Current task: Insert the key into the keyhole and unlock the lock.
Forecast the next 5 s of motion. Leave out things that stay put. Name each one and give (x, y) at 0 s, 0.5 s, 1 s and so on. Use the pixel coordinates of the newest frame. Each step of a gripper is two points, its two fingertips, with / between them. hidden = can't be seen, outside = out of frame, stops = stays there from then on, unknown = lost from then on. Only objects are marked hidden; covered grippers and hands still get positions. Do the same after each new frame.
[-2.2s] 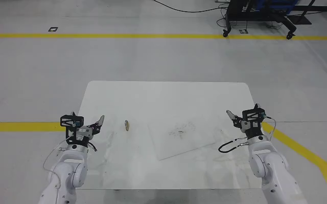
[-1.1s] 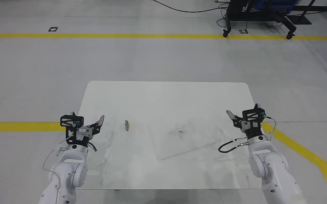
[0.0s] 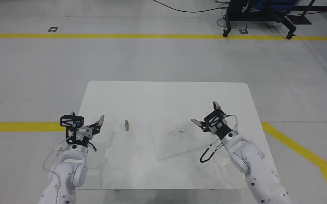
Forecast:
small silver key: (181, 132) (181, 132) (181, 132) hidden hidden (179, 118) (175, 115) (170, 114) (164, 117) stops
robot's left gripper: (74, 113)/(107, 117) (74, 113)/(107, 117) (74, 113)/(107, 117) (74, 113)/(107, 117) (74, 113)/(107, 117) (74, 113)/(107, 117) (114, 111)/(133, 118) (141, 110)/(155, 117) (149, 112)/(154, 119) (160, 118)/(162, 121) (161, 120)/(161, 120)
robot's right gripper: (191, 120)/(216, 102) (181, 144)/(189, 116) (180, 140)/(182, 122) (180, 131)/(180, 131) (180, 125)/(180, 125) (184, 116)/(185, 116) (176, 117)/(176, 117) (174, 111)/(174, 110) (166, 114)/(166, 114) (162, 116)/(162, 116) (162, 115)/(162, 115)

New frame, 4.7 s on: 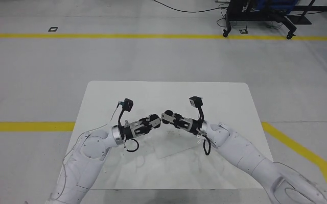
small silver key: (162, 118) (161, 117) (161, 117) (160, 117) (156, 111) (154, 111) (164, 129) (164, 130) (169, 128) (193, 117) (198, 115)
robot's left gripper: (161, 120)/(162, 120) (161, 118)/(161, 119) (159, 117)/(160, 118) (160, 118)/(161, 119) (151, 109)/(151, 109) (152, 112)/(152, 112) (162, 129)/(162, 129) (163, 130)/(163, 130) (157, 121)/(161, 125) (128, 104)/(147, 116) (105, 121)/(132, 136)
robot's right gripper: (162, 115)/(162, 115) (162, 115)/(162, 115) (161, 115)/(161, 115) (161, 116)/(161, 116) (163, 119)/(161, 115) (164, 123)/(166, 115) (166, 130)/(168, 124) (164, 129)/(165, 127) (168, 126)/(168, 126) (200, 114)/(200, 114) (200, 114)/(200, 114)

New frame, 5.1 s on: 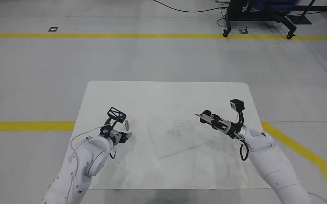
small silver key: (198, 115) (198, 115) (198, 115) (198, 115) (198, 115) (198, 115) (196, 114) (185, 108) (173, 101) (167, 102) (167, 103)
brass padlock: (127, 125) (128, 125) (127, 125) (126, 125) (125, 125) (127, 121) (144, 114) (153, 117) (162, 119) (161, 116) (156, 111)
robot's left gripper: (108, 121)/(134, 135) (120, 120)/(132, 126) (126, 123)/(127, 123) (125, 123)/(126, 123) (123, 122)/(128, 124) (122, 121)/(123, 122) (143, 112)/(144, 112) (155, 109)/(155, 109) (162, 116)/(162, 116) (158, 110)/(158, 110) (154, 104)/(154, 104)
robot's right gripper: (200, 114)/(200, 114) (200, 114)/(200, 114) (200, 114)/(200, 114) (200, 114)/(200, 114) (200, 114)/(200, 114) (200, 114)/(200, 114) (200, 114)/(200, 114) (196, 102)/(196, 102) (177, 98)/(177, 98) (164, 107)/(164, 107) (169, 103)/(169, 103)

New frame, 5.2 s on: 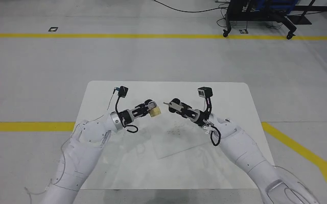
small silver key: (167, 104) (175, 107) (175, 117) (174, 121) (173, 124) (173, 125) (174, 123) (173, 121) (173, 121) (173, 122) (175, 125)
brass padlock: (154, 110) (157, 108) (163, 115) (167, 117) (170, 118) (171, 117) (171, 117) (170, 116) (170, 117) (170, 118) (173, 120)
robot's left gripper: (156, 103)/(156, 103) (159, 101)/(159, 101) (167, 114)/(167, 114) (170, 111)/(170, 111) (171, 114)/(171, 114) (173, 114)/(173, 114) (173, 115)/(173, 115) (173, 115)/(173, 115) (173, 116)/(173, 116) (173, 117)/(173, 117) (179, 121)/(179, 121)
robot's right gripper: (169, 103)/(169, 103) (179, 107)/(179, 107) (176, 114)/(176, 113) (172, 128)/(172, 128) (173, 127)/(173, 126) (175, 127)/(175, 127) (176, 122)/(176, 122) (173, 121)/(173, 121) (173, 120)/(173, 120) (169, 122)/(169, 122) (173, 129)/(173, 128)

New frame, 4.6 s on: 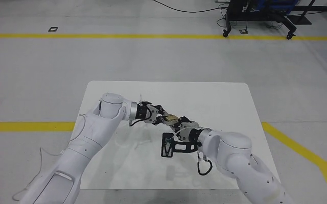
small silver key: (173, 122) (175, 126) (176, 127) (175, 128) (173, 127) (173, 126) (173, 120) (175, 116) (176, 116) (178, 116) (178, 105)
brass padlock: (171, 118) (173, 121) (172, 123) (171, 125) (171, 125) (170, 124) (170, 119) (170, 114) (171, 113) (172, 115) (172, 108)
robot's left gripper: (173, 117)/(173, 117) (179, 121)/(179, 121) (176, 123)/(176, 122) (176, 125)/(176, 125) (175, 125)/(176, 125) (175, 125)/(175, 125) (173, 117)/(173, 117) (173, 111)/(173, 111) (173, 110)/(173, 110) (172, 114)/(173, 114) (170, 107)/(170, 107)
robot's right gripper: (169, 122)/(169, 122) (173, 129)/(173, 129) (174, 128)/(175, 128) (173, 128)/(173, 128) (172, 129)/(172, 129) (172, 127)/(172, 127) (175, 145)/(175, 109) (170, 152)/(171, 116) (175, 128)/(175, 128) (175, 125)/(175, 125) (174, 121)/(174, 120)

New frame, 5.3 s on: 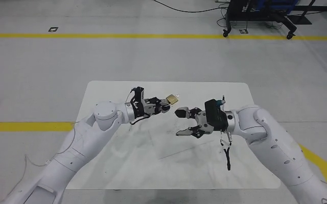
small silver key: (176, 96) (183, 109) (181, 115) (178, 116) (176, 113) (177, 112) (177, 112) (177, 111) (176, 109) (177, 121) (177, 132)
brass padlock: (170, 100) (176, 112) (174, 113) (172, 111) (171, 107) (171, 107) (171, 108) (171, 106) (171, 103) (173, 115) (174, 126)
robot's left gripper: (170, 102)/(170, 102) (176, 114)/(177, 114) (174, 110)/(174, 110) (173, 108)/(174, 107) (171, 103)/(172, 103) (171, 103)/(171, 103) (171, 103)/(171, 103) (171, 102)/(171, 102) (169, 100)/(169, 100) (171, 116)/(171, 116) (171, 123)/(171, 123)
robot's right gripper: (177, 136)/(176, 110) (182, 134)/(187, 102) (178, 142)/(179, 109) (173, 134)/(181, 104) (172, 123)/(179, 108) (175, 115)/(179, 108) (177, 112)/(177, 112) (178, 113)/(178, 113) (175, 118)/(180, 107) (211, 113)/(228, 89) (211, 113)/(227, 89)

